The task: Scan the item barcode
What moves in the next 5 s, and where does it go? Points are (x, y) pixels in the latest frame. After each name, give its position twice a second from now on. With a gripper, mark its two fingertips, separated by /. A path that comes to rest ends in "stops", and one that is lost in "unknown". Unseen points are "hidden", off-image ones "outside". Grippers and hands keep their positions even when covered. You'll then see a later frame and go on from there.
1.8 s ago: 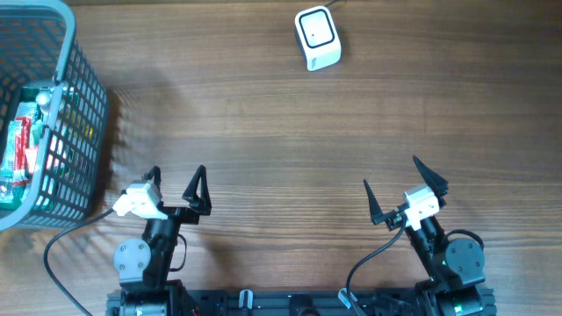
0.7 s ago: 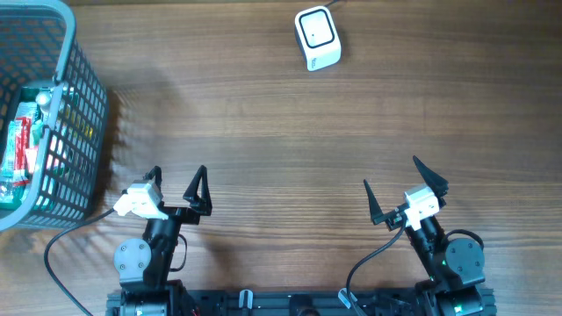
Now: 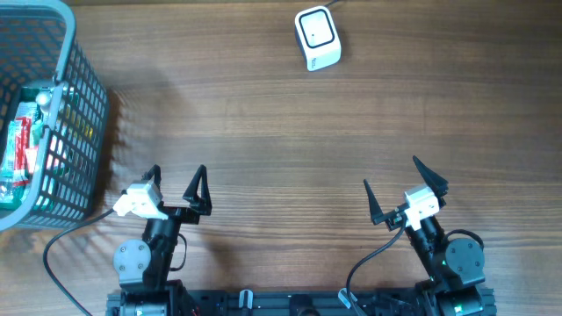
yellow liquid bottle: (63, 114) (63, 114) (63, 114) (63, 114) (63, 114) (57, 93) (49, 66) (40, 39) (269, 109) hidden (335, 134)
robot's left gripper: (161, 167)/(199, 167) (126, 138)/(173, 128) outside/(19, 23) (9, 110)/(36, 87) (49, 115)/(76, 95) (61, 117)/(77, 104) (41, 92)/(50, 84) (3, 47)/(18, 39) (279, 95)/(291, 95) (323, 124)/(344, 125) (299, 70)/(348, 71)

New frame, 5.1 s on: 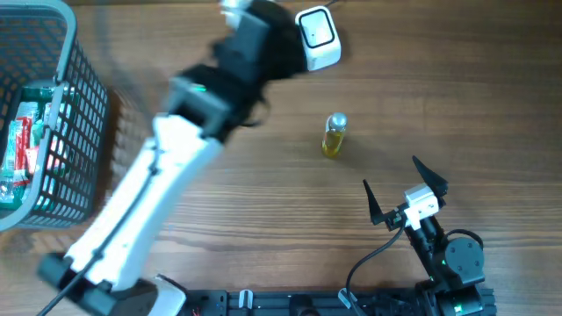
green-lidded jar: (47, 138) (47, 138) (47, 138) (47, 138) (47, 138) (16, 130) (135, 124) (260, 144) (274, 147) stops
robot's left gripper: (246, 48)/(296, 42) outside (32, 176)/(51, 134) (55, 180)/(71, 142) (64, 173)/(73, 151) (15, 145)/(22, 125) (39, 89)/(49, 67) (240, 133)/(263, 128) (264, 140)/(288, 136) (258, 134)/(298, 130) (261, 130)/(300, 139)

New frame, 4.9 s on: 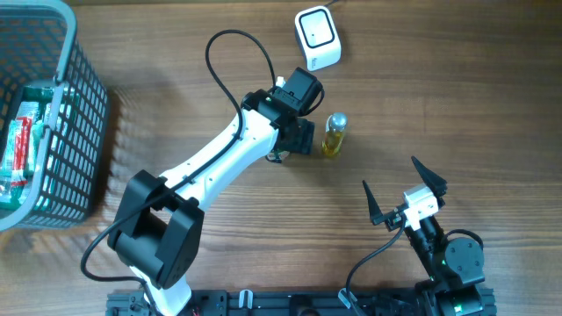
large green 3M package: (32, 147) (32, 147) (32, 147) (32, 147) (32, 147) (32, 147) (31, 145) (26, 133) (21, 121) (44, 88) (117, 85)
robot's left gripper: (265, 130)/(301, 138) (262, 131)/(294, 139) (267, 137)/(287, 135) (236, 106)/(280, 107) outside outside/(22, 129) (23, 151)/(65, 157) (33, 154)/(63, 158) (39, 148)/(41, 148) outside (143, 85)/(144, 84)

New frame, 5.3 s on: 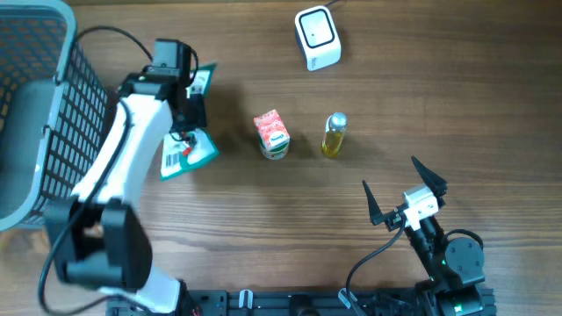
large green 3M package: (189, 123) (200, 125) (198, 132) stops
red stick sachet: (186, 127) (193, 128) (188, 130) (195, 128) (201, 139) (203, 145) (197, 143) (178, 128) (159, 122) (155, 122) (144, 99)
robot's left gripper: (187, 120)/(189, 119) (203, 124)/(206, 125) (186, 122)/(217, 125) (204, 130)/(220, 131) (198, 146)/(222, 144) (205, 157)/(218, 154) (211, 166)/(211, 166) (181, 137)/(183, 136) (168, 138)/(181, 134) (141, 138)/(153, 133) (162, 137)/(162, 137)

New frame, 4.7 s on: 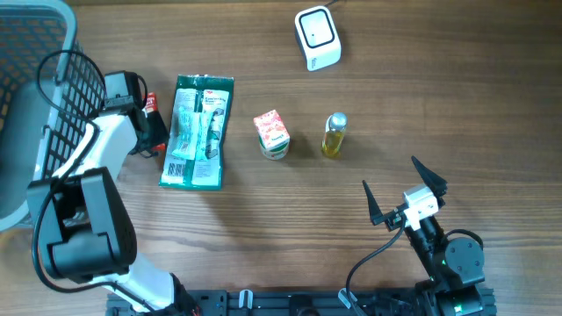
red stick sachet: (155, 122) (136, 84) (148, 88) (182, 121) (190, 132) (195, 130) (201, 127) stops
pale teal packet: (192, 136) (192, 136) (192, 136) (192, 136) (192, 136) (195, 133) (199, 130) stops
robot's left gripper: (150, 140)/(163, 135) (150, 122)/(150, 122) (199, 130)/(199, 130) (204, 148)/(206, 146) (185, 146)/(198, 135) (146, 147)/(159, 141) (147, 144)/(173, 136) (136, 144)/(173, 132) (136, 144)/(173, 132) (135, 135)/(173, 123) (107, 85)/(126, 81)

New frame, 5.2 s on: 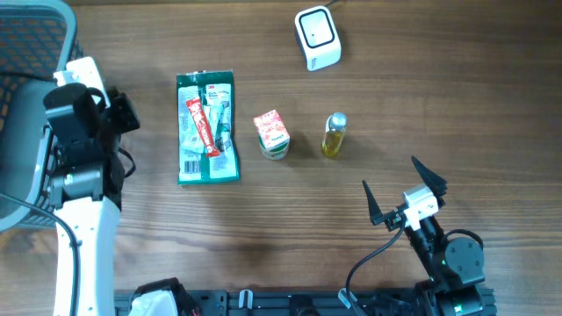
yellow liquid bottle: (335, 134) (335, 134) (335, 134) (335, 134) (335, 134) (335, 134) (335, 134) (335, 134) (336, 133) (337, 133) (331, 102)
robot's left gripper: (107, 95)/(115, 93) (73, 95)/(81, 92) (115, 84)/(158, 78) (126, 112)/(168, 105) stops
robot's right gripper: (365, 181)/(410, 158) (365, 181)/(410, 158) (365, 181)/(410, 158) (365, 181)/(410, 158) (365, 181)/(410, 158) (408, 162)/(456, 158) (357, 95)/(402, 103) (317, 127)/(350, 133) (327, 125)/(349, 123) (328, 129)/(351, 126) (344, 96)/(351, 95)

